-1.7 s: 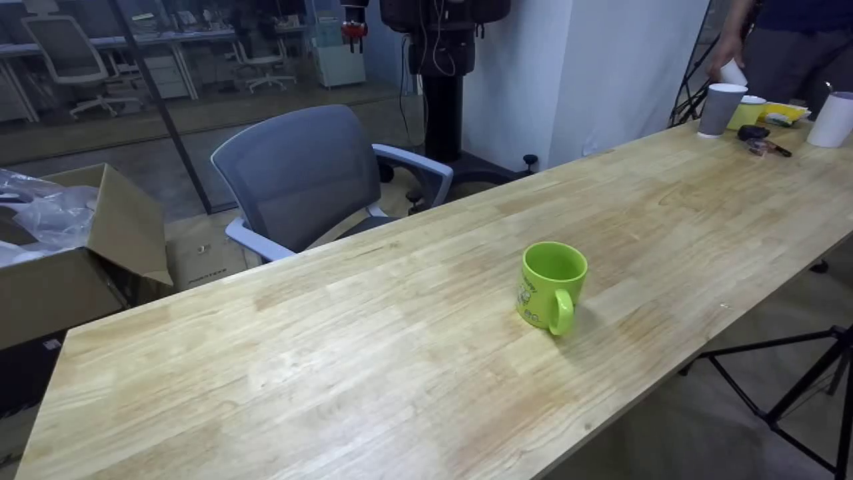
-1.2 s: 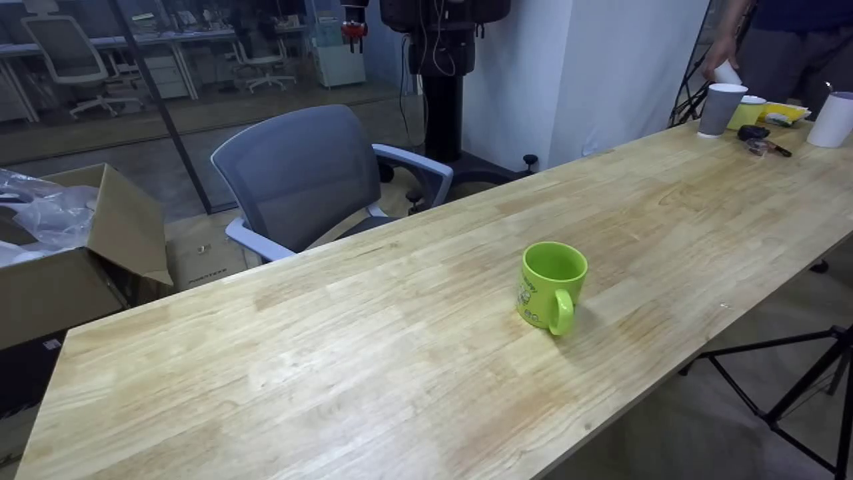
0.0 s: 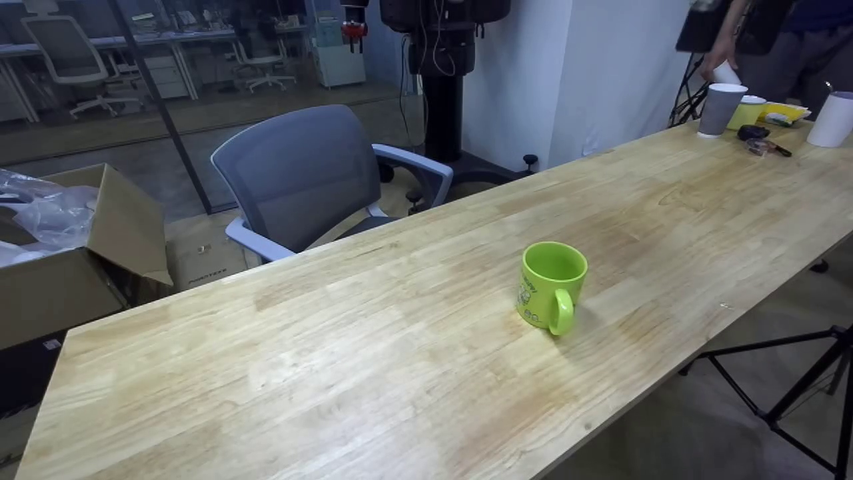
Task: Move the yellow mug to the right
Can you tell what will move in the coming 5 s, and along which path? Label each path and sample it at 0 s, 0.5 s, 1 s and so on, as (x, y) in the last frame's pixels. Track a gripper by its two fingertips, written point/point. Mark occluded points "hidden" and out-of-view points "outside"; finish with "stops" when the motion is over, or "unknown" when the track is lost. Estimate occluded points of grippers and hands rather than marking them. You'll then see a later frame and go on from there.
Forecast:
gripper: (747, 51)/(694, 49) (691, 97)/(637, 101) (643, 90)/(593, 97) (642, 89)/(591, 97) (641, 100)/(591, 108) (638, 140)/(590, 152) (642, 181)/(594, 195) (629, 199)/(580, 215) (631, 199)/(581, 216) (631, 200)/(581, 216) (620, 226)/(572, 246)

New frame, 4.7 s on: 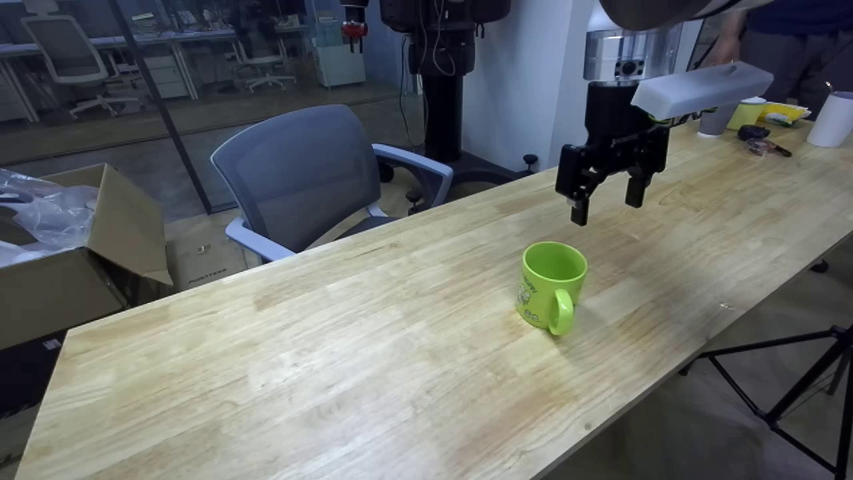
yellow-green mug: (552, 287) (552, 287) (552, 287) (553, 288) (560, 288) (566, 288) (564, 266) (595, 246) (648, 221) (688, 213) (693, 220)
gripper: (631, 205)/(581, 222) (613, 234)/(564, 255) (607, 250)/(560, 272) (606, 266)/(573, 281) (596, 281)/(588, 285) (593, 279)/(588, 281) (575, 243)/(570, 246) (615, 235)/(610, 237) (671, 213)/(666, 214) (715, 205)/(709, 206) (726, 214)/(720, 215)

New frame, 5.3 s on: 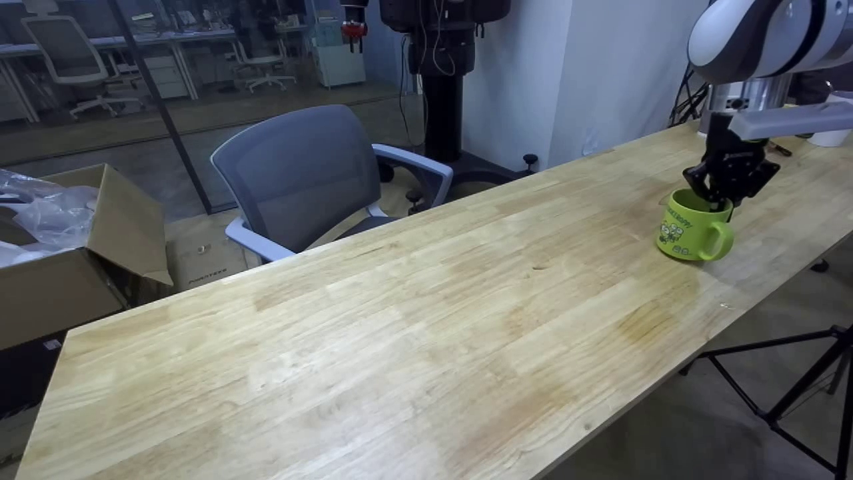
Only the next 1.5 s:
gripper: (723, 220)/(717, 221) (721, 221)/(714, 222) (734, 213)/(700, 216) (736, 189)/(681, 195)

